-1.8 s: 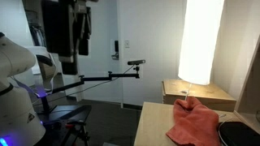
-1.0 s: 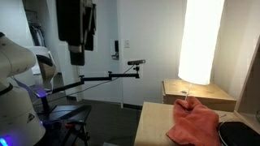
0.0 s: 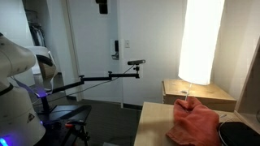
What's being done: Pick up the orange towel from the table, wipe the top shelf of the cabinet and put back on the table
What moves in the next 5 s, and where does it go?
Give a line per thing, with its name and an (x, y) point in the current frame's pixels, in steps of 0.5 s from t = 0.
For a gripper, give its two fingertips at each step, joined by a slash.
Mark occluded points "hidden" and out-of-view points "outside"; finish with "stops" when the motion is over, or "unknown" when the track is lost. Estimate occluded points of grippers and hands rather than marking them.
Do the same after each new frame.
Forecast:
gripper: (103, 4)/(104, 14) outside/(112, 4) outside/(113, 4) outside/(113, 6) outside/(118, 2) outside outside outside outside outside outside/(170, 0)

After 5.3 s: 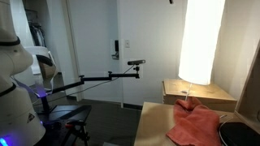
gripper: outside/(174, 3) outside/(173, 5) outside/(173, 4) outside/(173, 10) (201, 36)/(177, 40) (206, 66)/(183, 64) (206, 85)/(184, 80) (204, 93)/(182, 87) (204, 93)/(182, 87) (204, 93)/(182, 88) (202, 104)/(181, 97)

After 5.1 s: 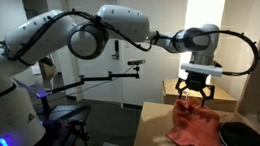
orange towel: (196, 123) (196, 124) (195, 126) (192, 128) (192, 128) (188, 125) (182, 120) (179, 117) (179, 117) (179, 116) (179, 114)
gripper: (201, 106)/(181, 100) (201, 124)/(181, 116) (193, 140)/(174, 130) (183, 139)/(170, 132) (177, 133)/(175, 132) (181, 121)/(179, 121) (184, 101)/(182, 101) (183, 96)/(180, 96) (182, 96)/(180, 96) (182, 96)/(180, 96) (182, 93)/(180, 93)

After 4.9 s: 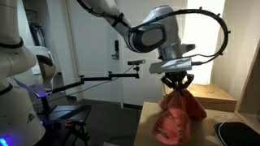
orange towel: (178, 116) (182, 110) (186, 104) (198, 101) (210, 98) (202, 91) (202, 91) (201, 92) (199, 84) (200, 76) (203, 69)
gripper: (182, 95)/(180, 95) (183, 87)/(181, 87) (190, 83)/(188, 84) (203, 83)/(201, 83) (222, 73)/(220, 73) (209, 67)/(207, 67) (210, 67)/(208, 68) (209, 68)/(207, 69) (208, 59)/(206, 60) (208, 40)/(206, 41) (207, 30)/(205, 31)

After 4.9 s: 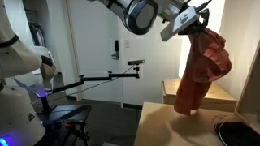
orange towel: (202, 70) (205, 64) (210, 59) (217, 56) (223, 59) (230, 62) (231, 63) (231, 63) (231, 62) (230, 61) (232, 60)
gripper: (207, 32)/(205, 34) (207, 25)/(205, 26) (214, 13)/(212, 15) (226, 2)/(223, 5) outside outside outside outside outside outside outside

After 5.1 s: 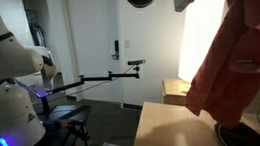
orange towel: (232, 60) (237, 73) (236, 78) (230, 73) (232, 74) (237, 77) (239, 73) (240, 66) (241, 68) (240, 67) (240, 70)
gripper: outside outside outside outside/(258, 10) outside outside outside outside outside outside outside

